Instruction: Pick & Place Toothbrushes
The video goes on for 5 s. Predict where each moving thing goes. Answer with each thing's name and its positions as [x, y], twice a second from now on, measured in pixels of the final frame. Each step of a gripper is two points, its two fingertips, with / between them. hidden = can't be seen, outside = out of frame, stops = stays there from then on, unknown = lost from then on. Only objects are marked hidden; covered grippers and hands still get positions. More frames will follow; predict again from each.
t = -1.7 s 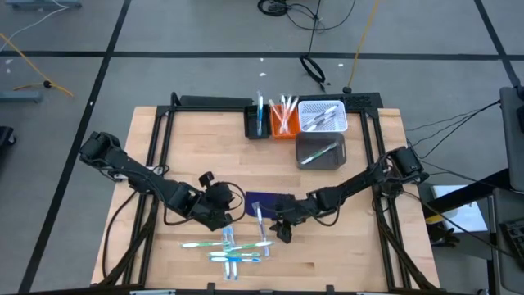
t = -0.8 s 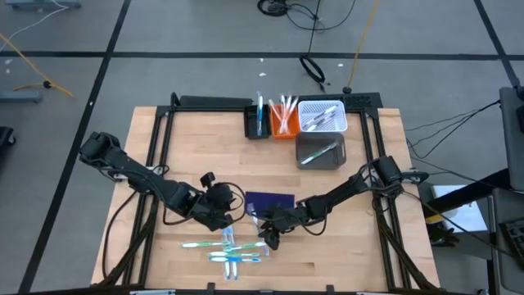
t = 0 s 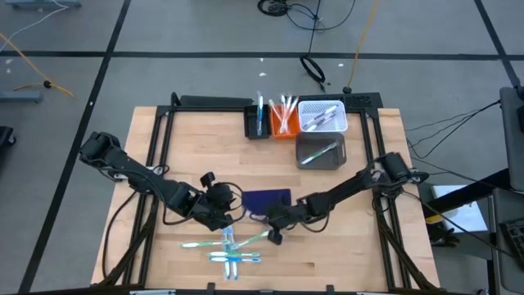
purple and white toothbrush: [267, 220] [272, 199] [277, 185] [279, 184] [281, 180] [283, 175] [283, 150] [288, 126] [306, 110] [314, 108] [314, 109]
robot's left gripper: [233, 193]/[236, 199] [239, 191]/[242, 197] [243, 181]/[247, 187] [265, 173]/[268, 179] [273, 169]/[275, 176] [282, 170]/[283, 171] [283, 161]/[283, 161] [289, 125]/[289, 125] [313, 104]/[313, 104] [317, 98]/[317, 99] [312, 101]/[313, 101]
robot's right gripper: [263, 221]/[263, 221] [266, 197]/[266, 197] [279, 183]/[279, 183] [282, 181]/[282, 181] [284, 178]/[284, 178] [284, 178]/[284, 178] [290, 175]/[291, 173] [299, 182]/[301, 176] [303, 190]/[304, 184] stops

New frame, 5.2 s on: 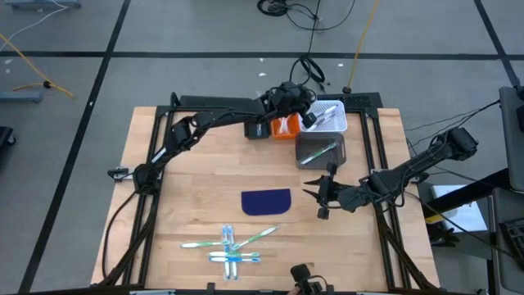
robot's left gripper: [313, 100]/[313, 100] [309, 101]/[314, 107] [312, 96]/[318, 103] [297, 107]/[302, 115] [262, 155]/[264, 165] [226, 205]/[229, 216] [214, 229]/[218, 239] [208, 237]/[212, 247] [205, 237]/[208, 247] [204, 238]/[207, 245] [205, 241]/[205, 241]

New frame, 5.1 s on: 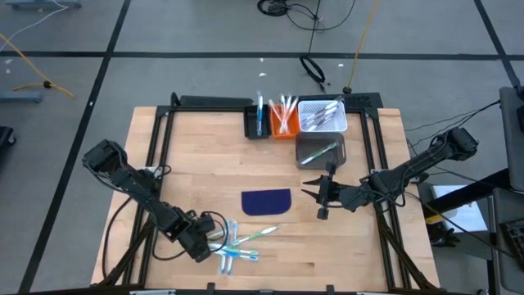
green and white toothbrush: [208, 237] [225, 213] [242, 190] [253, 182] [263, 178] [274, 178] [278, 179] [278, 179] [278, 179] [279, 177] [292, 169]
robot's left gripper: [205, 241]/[205, 241] [218, 223]/[218, 223] [249, 194]/[249, 194] [263, 174]/[263, 175] [277, 172]/[277, 172] [291, 175]/[291, 175] [293, 174]/[293, 175] [293, 174]/[293, 175] [293, 174]/[293, 176] stops
robot's right gripper: [302, 189]/[303, 184] [302, 189]/[303, 184] [301, 189]/[302, 184] [296, 182]/[297, 177] [290, 177]/[291, 171] [288, 177]/[290, 168] [288, 177]/[290, 167] [288, 177]/[290, 167] [289, 175]/[290, 169] [289, 172]/[289, 171] [296, 165]/[297, 164]

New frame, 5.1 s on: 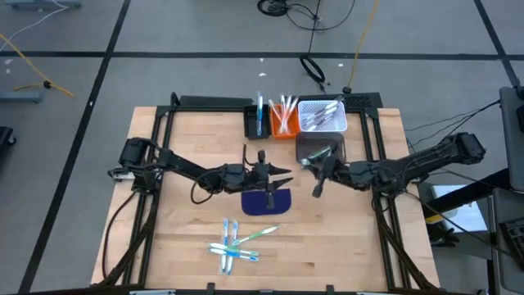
green and white toothbrush: [298, 166] [317, 146] [326, 141] [326, 143] [327, 145] [327, 147] [322, 153] stops
robot's left gripper: [291, 172]/[293, 179] [290, 180]/[291, 187] [290, 181]/[291, 187] [290, 181]/[291, 188] [290, 181]/[291, 188] [290, 181]/[291, 188] [289, 182]/[290, 188] [278, 203]/[278, 209] [252, 229]/[252, 235] [243, 235]/[244, 240] [241, 238]/[242, 243]
robot's right gripper: [299, 161]/[300, 160] [316, 139]/[317, 138] [323, 139]/[323, 138] [329, 141]/[330, 141] [322, 143]/[322, 142] [321, 143]/[322, 142] [318, 143]/[322, 138] [315, 143]/[319, 138] stops

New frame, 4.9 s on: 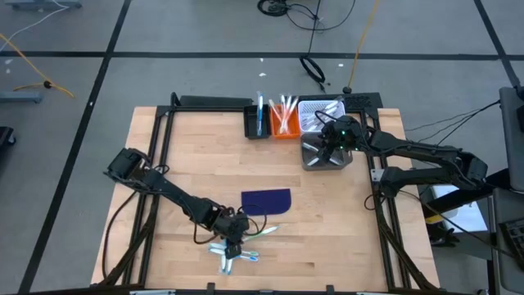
green and white toothbrush: [255, 236] [260, 231] [269, 220] [293, 186] [296, 145] [295, 134] [295, 133] [295, 133] [295, 133] [294, 135] [302, 134]
robot's left gripper: [241, 237]/[242, 243] [241, 239]/[241, 239] [256, 226]/[256, 226] [279, 196]/[279, 196] [285, 156]/[285, 156] [285, 145]/[285, 146] [285, 145]/[286, 145] [286, 146]/[286, 146] [286, 146]/[286, 147] [285, 146]/[286, 147] [284, 153]/[284, 154]
robot's right gripper: [314, 141]/[317, 136] [314, 141]/[317, 136] [314, 141]/[317, 136] [313, 141]/[317, 136] [307, 140]/[310, 135] [299, 139]/[301, 133] [298, 139]/[298, 133] [299, 133]/[299, 125] [300, 125]/[300, 121] [299, 127]/[299, 126] [304, 125]/[305, 124]

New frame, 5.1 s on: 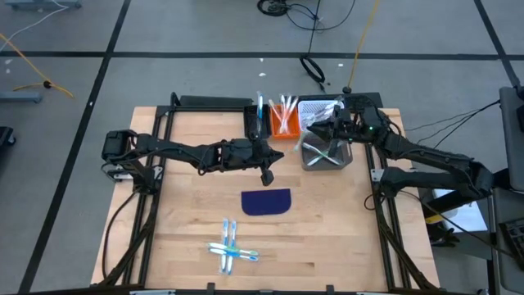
green and white toothbrush: [305, 134] [318, 140] [331, 145] [326, 150] [321, 152] stops
green and white toothbrush: [233, 250] [233, 250] [233, 250] [233, 250] [233, 250] [233, 250] [233, 250] [233, 250] [233, 250] [231, 245] [229, 240]
robot's left gripper: [283, 154]/[284, 155] [284, 154]/[284, 155] [284, 155]/[284, 156] [283, 156]/[284, 157] [283, 157]/[283, 158] [271, 183]/[271, 185] [240, 220]/[241, 223] [228, 239]/[228, 247] [222, 244]/[223, 251] [216, 240]/[217, 246] [218, 241]/[218, 242]
robot's right gripper: [307, 125]/[307, 124] [317, 131]/[317, 130] [326, 137]/[327, 136] [325, 143]/[326, 142] [322, 144]/[326, 138] [319, 145]/[322, 138] stops

